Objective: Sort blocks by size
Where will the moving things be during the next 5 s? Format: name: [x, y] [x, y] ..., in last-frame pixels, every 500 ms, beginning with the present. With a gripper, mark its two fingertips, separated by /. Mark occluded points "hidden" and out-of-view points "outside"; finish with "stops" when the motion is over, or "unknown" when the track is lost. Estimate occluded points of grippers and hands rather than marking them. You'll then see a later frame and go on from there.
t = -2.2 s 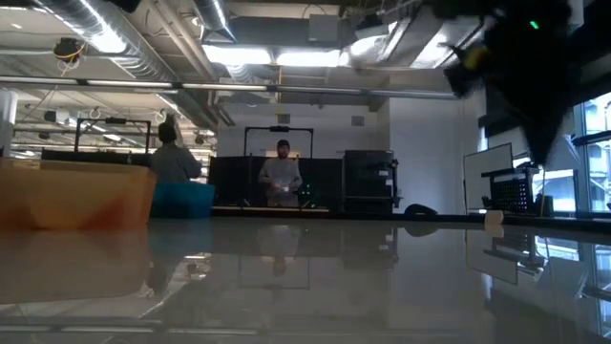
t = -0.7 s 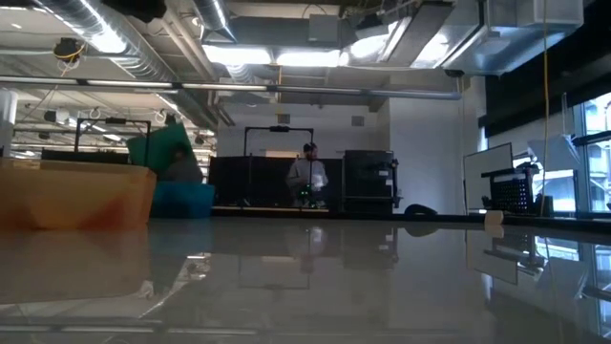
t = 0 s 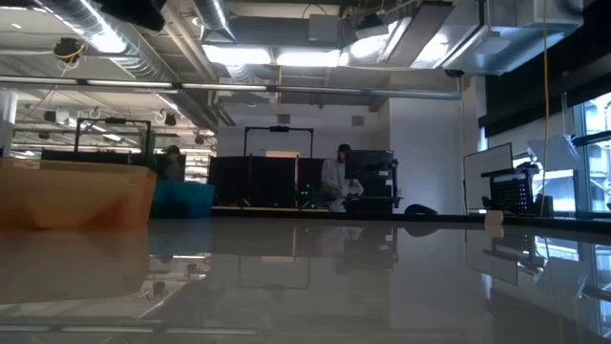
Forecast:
red block: hidden [449, 105] [371, 77] [293, 50] [283, 12] [278, 3] [278, 4] [216, 14] [139, 26] [61, 38] hidden
robot's left gripper: [164, 27]/[123, 5] [178, 31]/[151, 18] [211, 71]/[201, 55] [227, 72]/[222, 55] [263, 34]/[260, 12] [296, 11]/outside outside outside [158, 45]/[155, 40] [74, 67]/[67, 62] outside
robot's right gripper: outside [435, 106]/[435, 109] [331, 100]/[332, 104] [282, 49]/[284, 54] outside outside outside outside [348, 92]/[350, 101] [402, 239]/[402, 232] [403, 245]/[403, 236]

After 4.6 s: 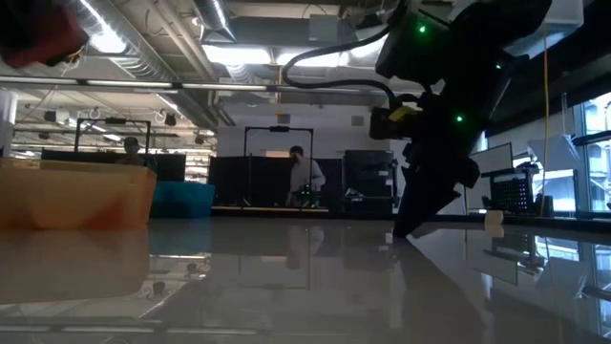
light wooden block: [494, 218] [494, 218] [494, 218] [494, 218] [494, 218] [494, 218] [494, 218] [494, 218] [484, 219] [463, 219] [454, 219]
robot's left gripper: [49, 57]/[40, 51] outside outside outside [164, 55]/[159, 45] [190, 82]/[190, 77] [187, 91]/[187, 87] [192, 84]/[192, 80] [197, 76]/[195, 72] [197, 76]/[195, 72] [193, 74]/[190, 70]
robot's right gripper: [403, 243]/[403, 235] [403, 245]/[403, 236] [402, 245]/[402, 235] [398, 230]/[399, 221] [434, 165]/[439, 160] [464, 173]/[479, 165] [469, 199]/[479, 196] [483, 203]/[483, 202] [494, 214]/[494, 214] [454, 211]/[454, 211] [437, 179]/[450, 174]

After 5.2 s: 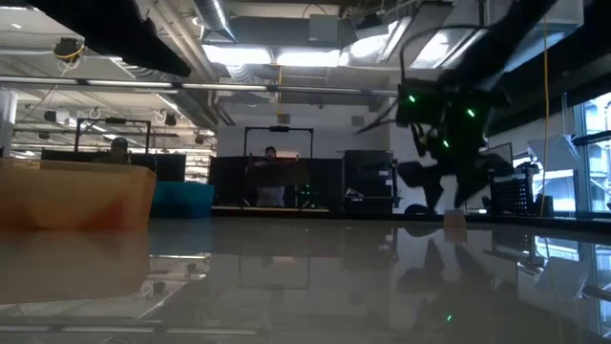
light wooden block: [454, 219] [442, 219] [427, 216] [408, 215] [393, 216] [393, 216] [391, 216] [350, 170] [281, 106] [191, 88] hidden
robot's left gripper: [191, 72]/[187, 68] [191, 72]/[187, 68] [191, 71]/[187, 67] [191, 71]/[187, 67] [192, 71]/[187, 68] [192, 70]/[187, 67] [192, 70]/[187, 67] [192, 69]/[188, 66] outside outside outside
robot's right gripper: [430, 207]/[454, 204] [444, 228]/[467, 228] [455, 228]/[457, 228] [411, 225]/[412, 225] [402, 214]/[415, 212] [388, 221]/[405, 218] [383, 229]/[390, 227] [346, 193]/[351, 193] [275, 96]/[281, 102] [180, 83]/[188, 90] [96, 103]/[107, 111]

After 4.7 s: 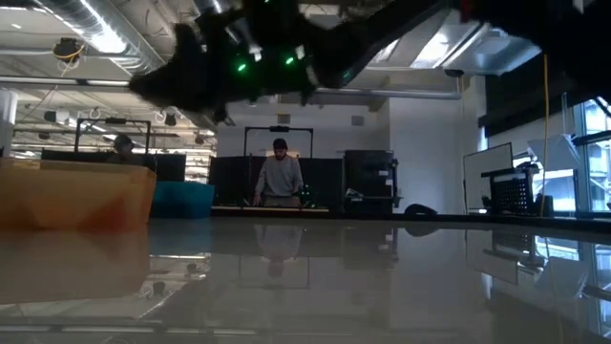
robot's right gripper: [137, 84]/[145, 92] [84, 105]/[100, 117] [186, 104]/[194, 114] [312, 82]/[314, 91] [479, 109]/[482, 112] outside outside outside outside outside [445, 189]/[439, 185]

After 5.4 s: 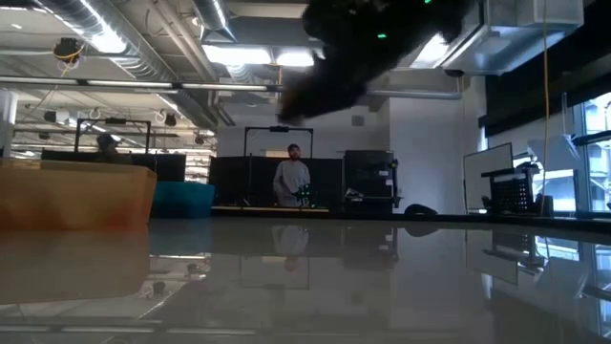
tan wooden block: [295, 103] [195, 100] [126, 142] hidden hidden hidden hidden hidden hidden hidden hidden
robot's left gripper: outside outside outside outside outside [128, 15]/[128, 15] [129, 14]/[128, 13] [131, 4]/[131, 3] [128, 3]/[128, 3] [151, 58]/[151, 57] [151, 68]/[151, 68]
robot's right gripper: [292, 124]/[295, 127] [188, 103]/[197, 109] [102, 117]/[117, 123] [117, 100]/[144, 110] [166, 83]/[179, 92] [198, 97]/[201, 103] [264, 47]/[264, 49] [393, 64]/[393, 65] [444, 78]/[443, 80] [443, 94]/[443, 96] [456, 103]/[455, 104]

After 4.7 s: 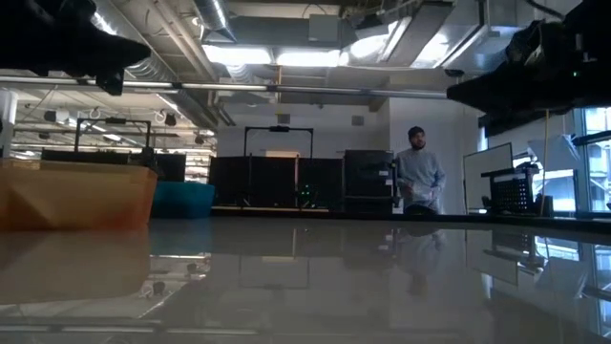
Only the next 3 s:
robot's left gripper: [149, 53]/[148, 53] [149, 66]/[149, 66] [154, 81]/[154, 81] stops
robot's right gripper: [445, 95]/[445, 97] [467, 98]/[466, 99] [475, 100]/[474, 102] stops

